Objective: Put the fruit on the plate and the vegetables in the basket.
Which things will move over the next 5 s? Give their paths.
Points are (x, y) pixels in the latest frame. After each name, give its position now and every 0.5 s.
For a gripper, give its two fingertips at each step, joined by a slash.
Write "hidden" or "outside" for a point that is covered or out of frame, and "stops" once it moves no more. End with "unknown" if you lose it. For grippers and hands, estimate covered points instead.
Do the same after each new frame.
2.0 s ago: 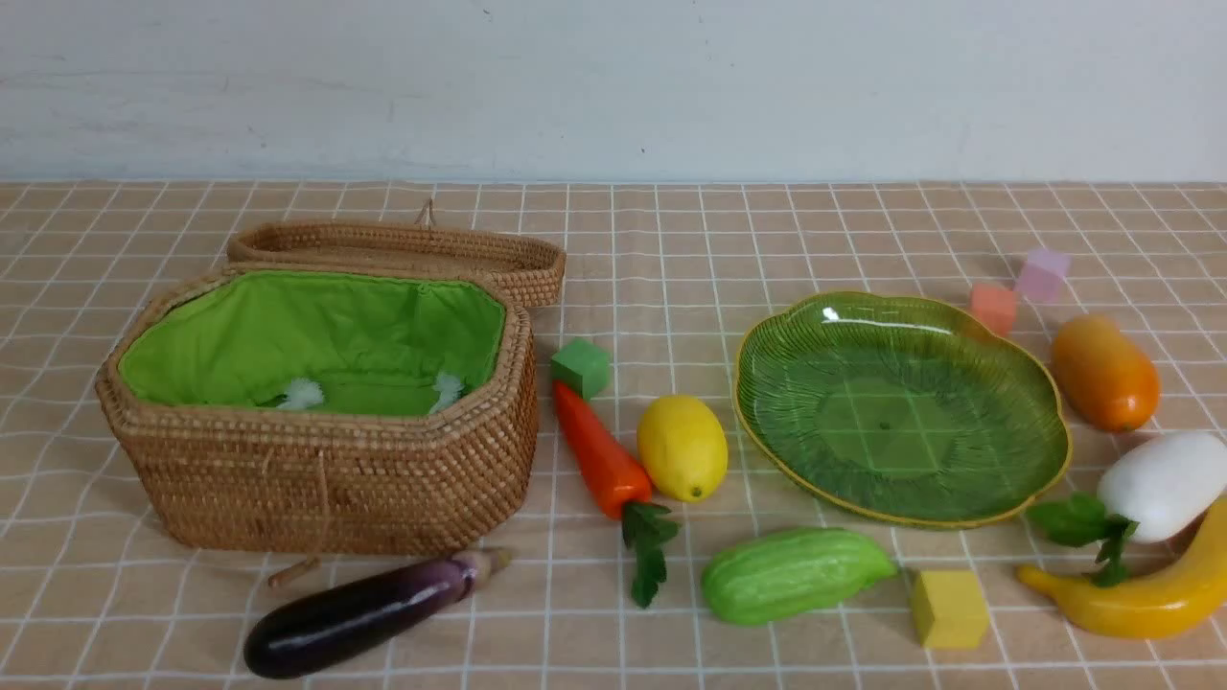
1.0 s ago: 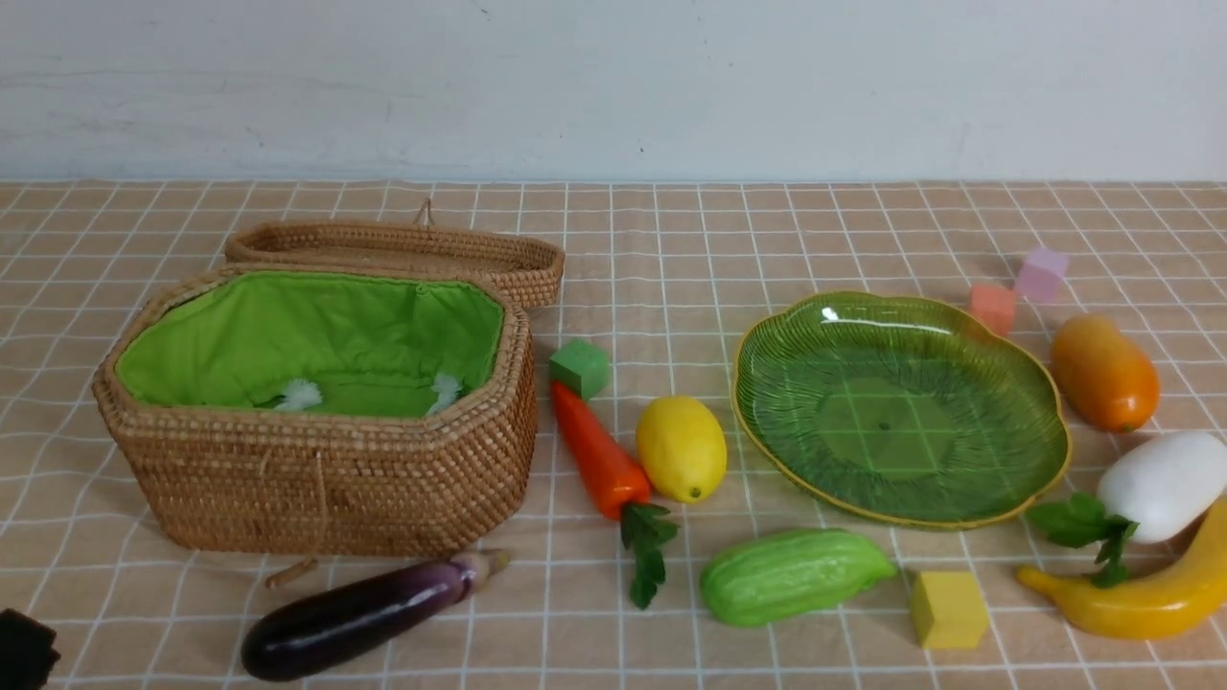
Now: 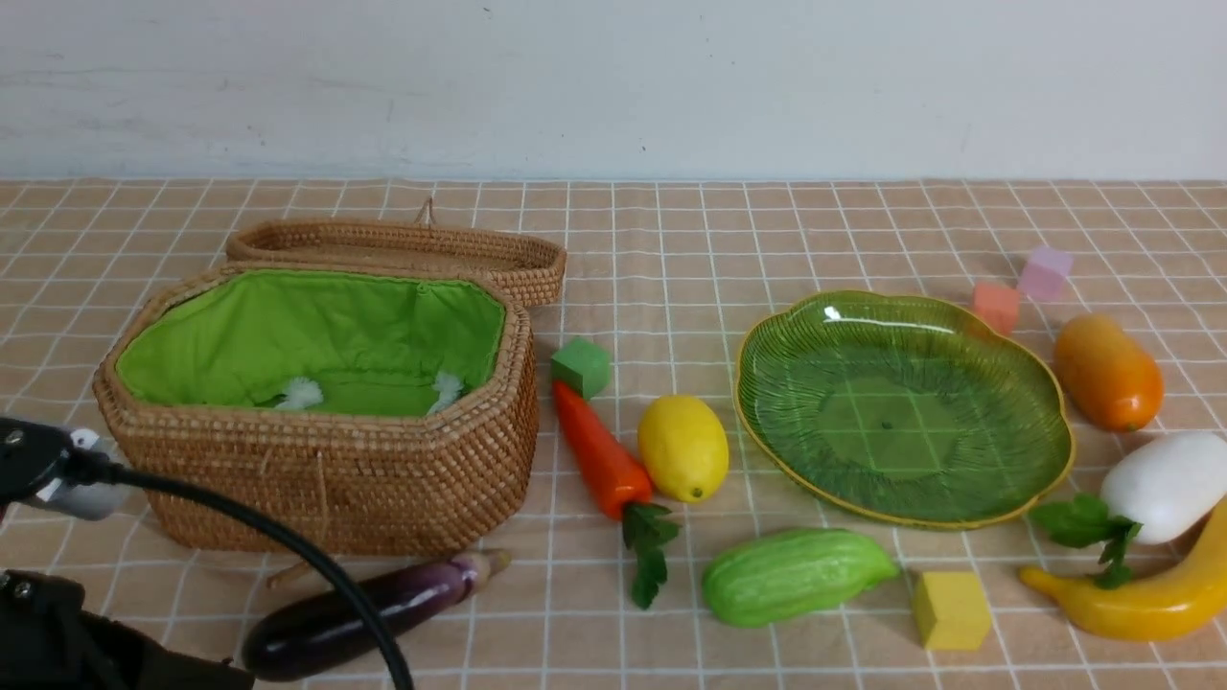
purple eggplant: (368, 613) (368, 613) (376, 609) (394, 509) (381, 420) (319, 381) (297, 402) (291, 416) hidden hidden hidden
yellow lemon: (681, 448) (681, 448) (681, 448) (681, 448) (681, 448) (681, 448) (681, 448) (681, 448) (681, 448) (660, 479) (660, 466)
orange carrot with leaves: (612, 475) (612, 475) (612, 475) (612, 475) (612, 475) (612, 475) (612, 475) (612, 475) (612, 475) (573, 493) (562, 493)
robot's left gripper: outside (301, 662)/(311, 673) (330, 594)/(371, 666) (323, 602)/(349, 666) (296, 295)/(320, 374) (228, 315)/(249, 387) (386, 359)/(437, 403) (630, 445)/(705, 472) (664, 394)/(750, 430) (641, 435)/(712, 466) (642, 422)/(713, 454)

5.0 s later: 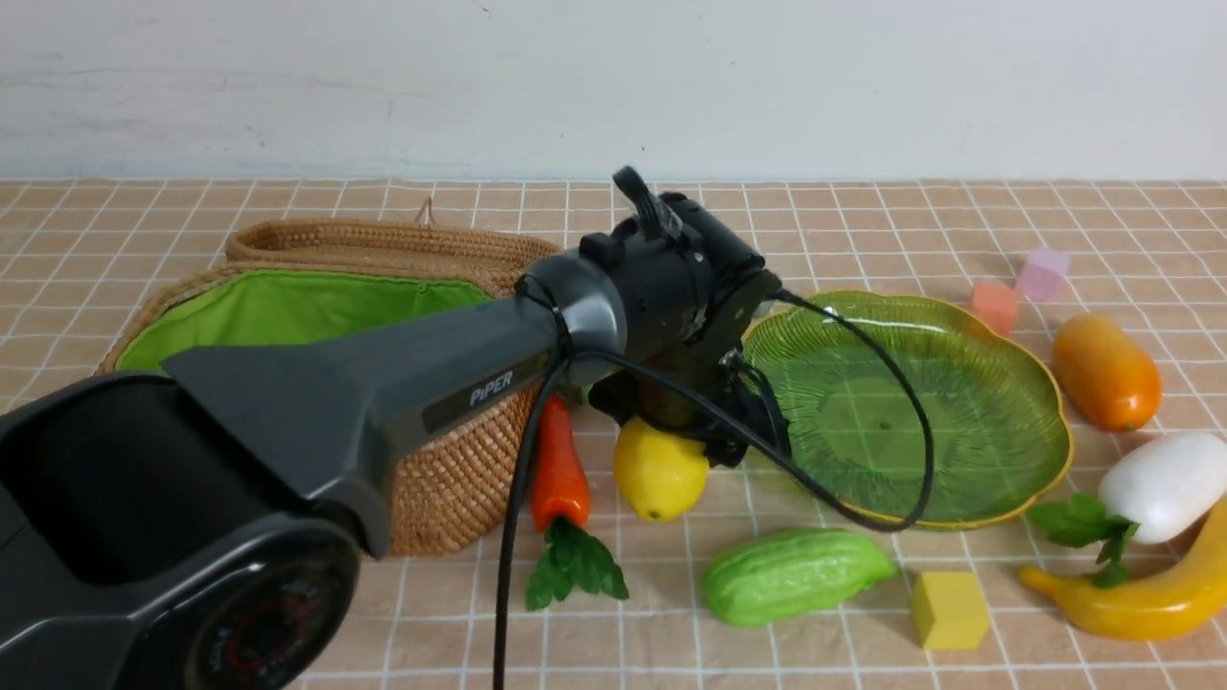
yellow lemon: (660, 466) (878, 433) (909, 447) (881, 462) (892, 454) stops
orange carrot with leaves: (562, 493) (562, 493) (562, 493) (562, 493) (562, 493) (562, 491) (573, 488) (605, 480) (613, 371) (497, 305) (323, 325)
green cube: hidden hidden (581, 368) (581, 368) (581, 368) hidden hidden hidden hidden hidden (610, 357)
robot's left gripper: (642, 422)/(713, 454) (873, 370)/(950, 399) (814, 351)/(899, 389) (683, 448)/(715, 467) (580, 470)/(658, 522) (556, 463)/(624, 500) (544, 466)/(612, 499) (587, 500)/(640, 526) (656, 423)/(710, 465) (344, 271)/(366, 340) (280, 277)/(305, 361)

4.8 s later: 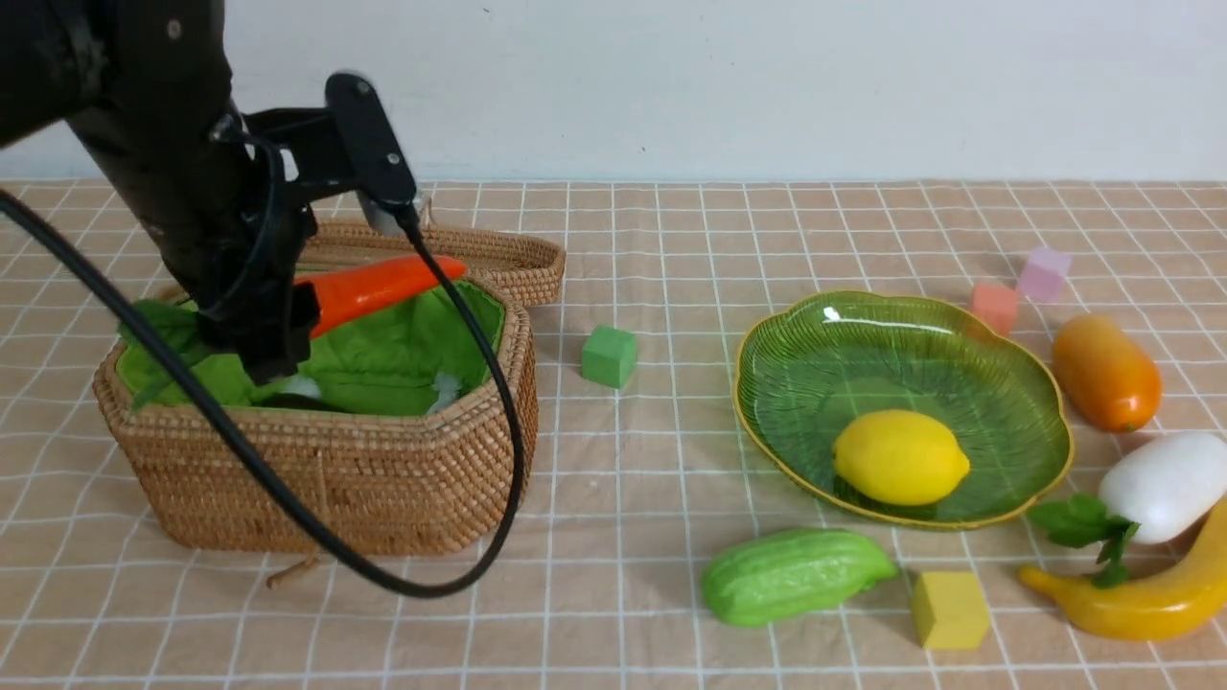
orange carrot with leaves: (316, 305) (334, 355) (345, 385) stops
green bitter gourd: (794, 575) (794, 575) (794, 575) (767, 581) (635, 542) (406, 421) hidden hidden hidden hidden hidden
yellow banana: (1162, 588) (1162, 588) (1162, 588) (1162, 588) (1162, 588) (1162, 588) (1162, 588) (1162, 588) (1168, 592) (1132, 468) (1033, 403)
white radish with leaves: (1150, 493) (1150, 493) (1150, 493) (1150, 493) (1150, 493) (1150, 493) (1150, 493) (1150, 493) (1137, 485) (1166, 501) (1184, 509)
robot's left gripper: (274, 292)/(293, 353) (297, 280)/(325, 340) (725, 530)/(750, 568) (744, 565)/(783, 621) (531, 446)/(562, 513) (257, 284)/(320, 347) (364, 282)/(365, 282) (335, 623)/(335, 623) (302, 600)/(302, 600) (296, 571)/(296, 571) (297, 557)/(297, 557)
robot's right gripper: outside outside outside outside outside outside (1206, 506)/outside outside (1137, 577)/(1214, 613) (1206, 554)/outside (990, 373)/(1036, 369)

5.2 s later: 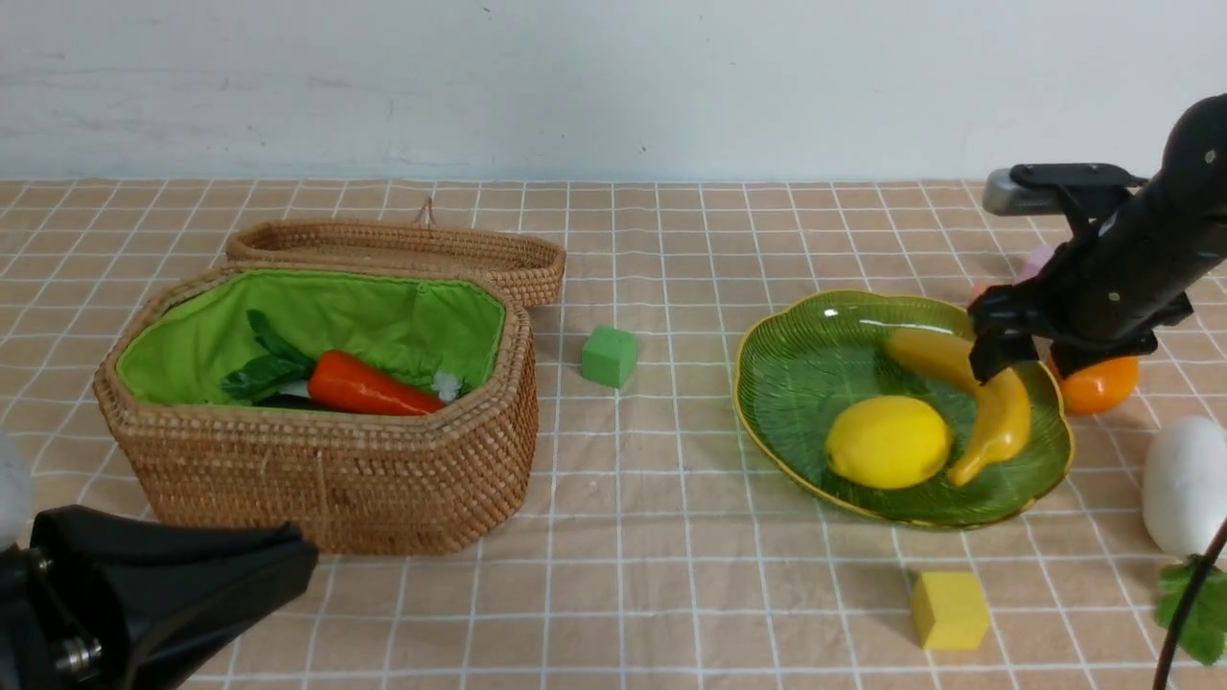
yellow banana: (976, 393) (947, 397) stops
white radish with leaves: (1189, 510) (1196, 514) (901, 440) (606, 366) (360, 317) (308, 369) (297, 380) stops
orange mango: (1093, 364) (1093, 364) hidden hidden hidden (1093, 364) (1093, 364) (1102, 326) (1057, 300) (839, 356) (851, 385)
robot's left gripper: (296, 556)/(296, 556) (296, 556)/(296, 556) (228, 504)/(228, 504) (53, 404)/(53, 404) (80, 383)/(80, 383) (160, 343)/(160, 343) (162, 345)/(162, 345) (187, 363)/(187, 363) (192, 359)/(193, 359) (192, 358)/(194, 359) (76, 405)/(77, 405)
robot's right gripper: (969, 370)/(1043, 364) (1145, 460)/outside (1126, 455)/(1199, 478) (493, 154)/(552, 134) (330, 245)/(404, 183) (1002, 102)/(1027, 98) (1100, 333)/(1192, 371) (1041, 353)/(1104, 385) (954, 263)/(1026, 277) (778, 330)/(860, 336) (1017, 245)/(1035, 243)

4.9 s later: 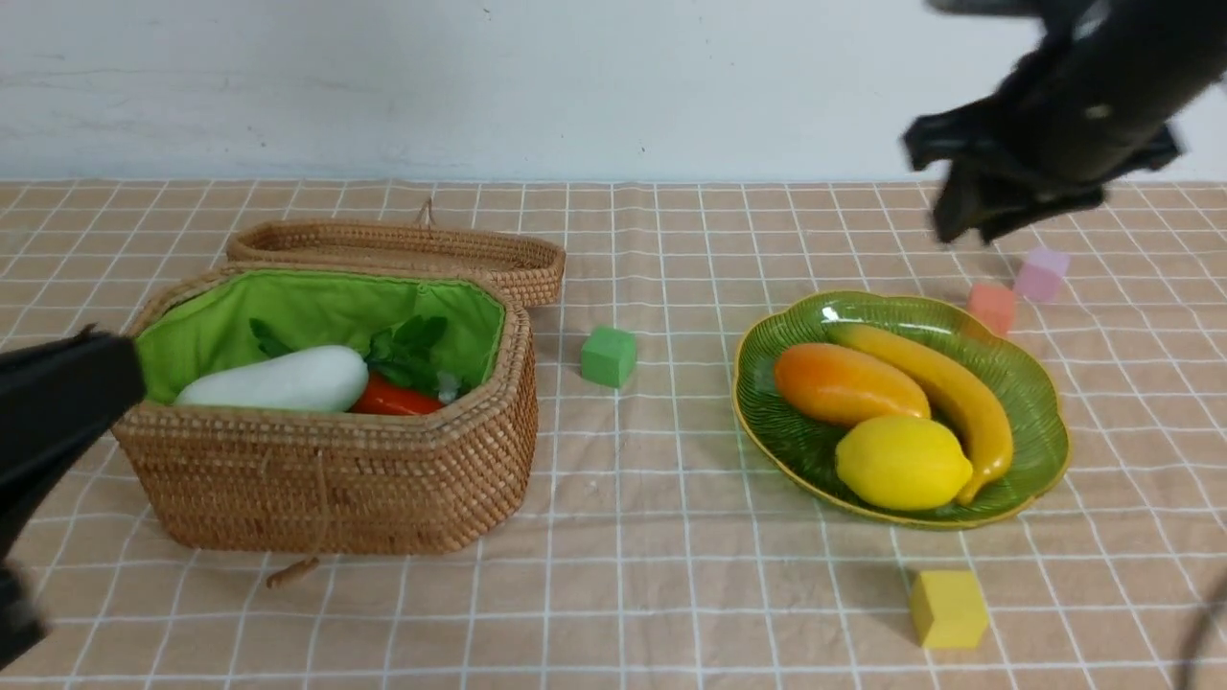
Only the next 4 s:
robot's left gripper: (111, 365)/(112, 365) (113, 577)/(115, 578) (126, 592)/(130, 595) (123, 592)/(129, 595) (121, 591)/(128, 596) (120, 591)/(129, 596) (4, 589)/(14, 591) outside outside
robot's right gripper: (945, 223)/(981, 222) outside outside outside outside stops

